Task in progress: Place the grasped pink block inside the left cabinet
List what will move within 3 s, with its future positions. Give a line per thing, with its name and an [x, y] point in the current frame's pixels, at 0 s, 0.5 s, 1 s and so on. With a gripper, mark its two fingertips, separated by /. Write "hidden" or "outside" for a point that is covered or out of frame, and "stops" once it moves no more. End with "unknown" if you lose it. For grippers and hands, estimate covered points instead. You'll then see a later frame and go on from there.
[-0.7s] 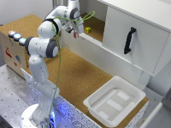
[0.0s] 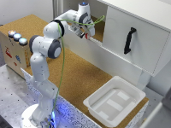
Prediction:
pinkish-red block: [87, 36] [91, 36] [93, 34] stops
gripper: [89, 35]/[87, 33] [92, 33]/[90, 31] [95, 32]/[92, 30] [94, 31]/[92, 29] [94, 31]/[88, 27] [89, 31]/[83, 27] [79, 34]/[73, 30]

